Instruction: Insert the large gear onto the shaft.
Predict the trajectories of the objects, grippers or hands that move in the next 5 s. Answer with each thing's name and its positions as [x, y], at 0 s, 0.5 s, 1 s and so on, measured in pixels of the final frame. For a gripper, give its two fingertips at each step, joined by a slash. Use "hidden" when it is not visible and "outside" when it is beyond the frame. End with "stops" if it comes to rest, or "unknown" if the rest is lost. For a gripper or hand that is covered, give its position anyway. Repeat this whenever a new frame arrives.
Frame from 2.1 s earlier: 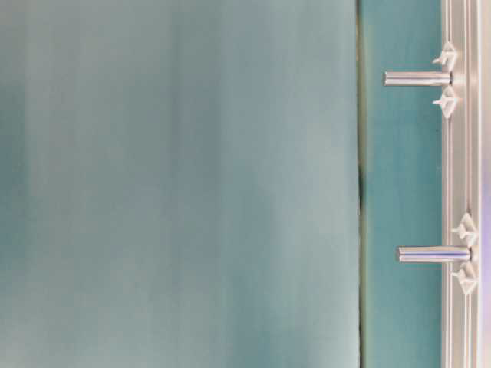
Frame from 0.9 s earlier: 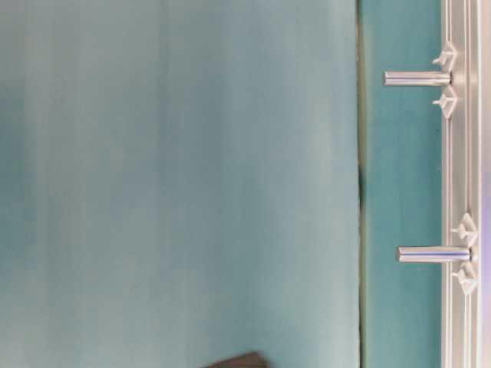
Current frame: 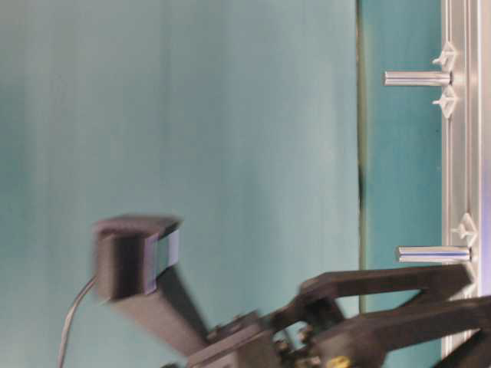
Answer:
large blue gear: hidden hidden hidden hidden hidden hidden hidden hidden [468, 233] [412, 161] [370, 90]
black robot gripper: [468, 274]/[489, 313] [489, 270]/[489, 305] [489, 268]/[489, 303] [489, 268]/[489, 301] [489, 267]/[489, 300] [489, 265]/[489, 297] [489, 261]/[489, 292] [489, 257]/[489, 287] [438, 226]/[466, 253] [351, 157]/[409, 173] [323, 96]/[368, 96]

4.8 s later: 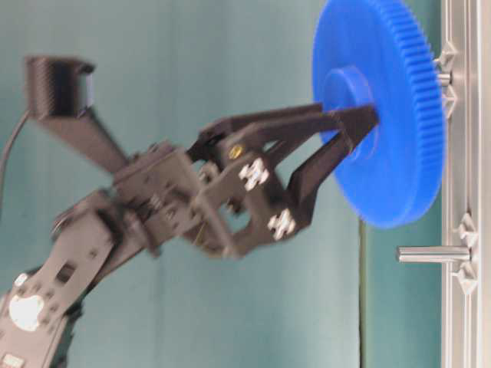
large blue gear: [378, 107] [347, 74] [294, 69] [338, 73] [363, 75] [388, 77] [388, 76] [388, 75] [388, 75] [388, 74] [391, 71]
black robot gripper: [326, 112]/[377, 116] [305, 80]/[343, 77] [254, 68]/[290, 70] [298, 71]/[335, 75] [323, 73]/[363, 77] [347, 75]/[389, 79] [350, 74]/[387, 76] [355, 73]/[386, 74] [357, 71]/[386, 72] [360, 69]/[385, 70] [365, 61]/[388, 60]

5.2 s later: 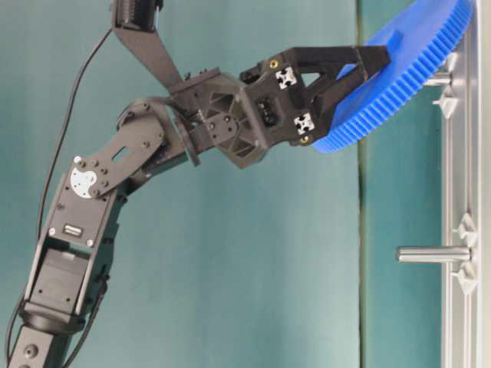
large blue gear: [393, 69] [387, 71] [385, 83] [388, 75] stops
black robot gripper: [368, 57]/[390, 55] [358, 84]/[374, 84] [371, 108]/[390, 110] [367, 74]/[388, 74] [364, 74]/[386, 73] [363, 86]/[384, 88] [362, 98]/[382, 101] [363, 104]/[381, 106] [364, 109]/[380, 111] [360, 88]/[372, 89] [355, 66]/[365, 65]

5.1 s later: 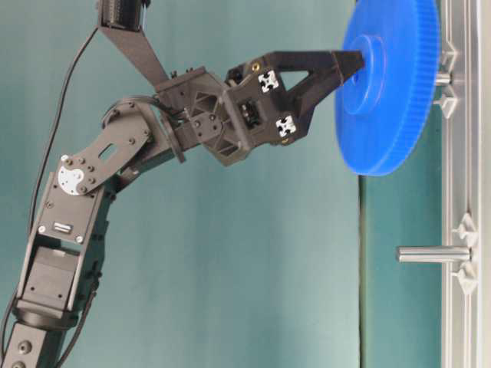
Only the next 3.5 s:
large blue gear: [387, 75] [386, 76] [386, 78] [387, 79] [386, 79] [388, 78] [416, 78] [438, 77]
black robot gripper: [354, 61]/[363, 60] [348, 69]/[358, 69] [349, 77]/[358, 77] [346, 82]/[354, 82] [331, 76]/[336, 76] [349, 75]/[353, 75] [360, 73]/[363, 73] [368, 71]/[372, 71]

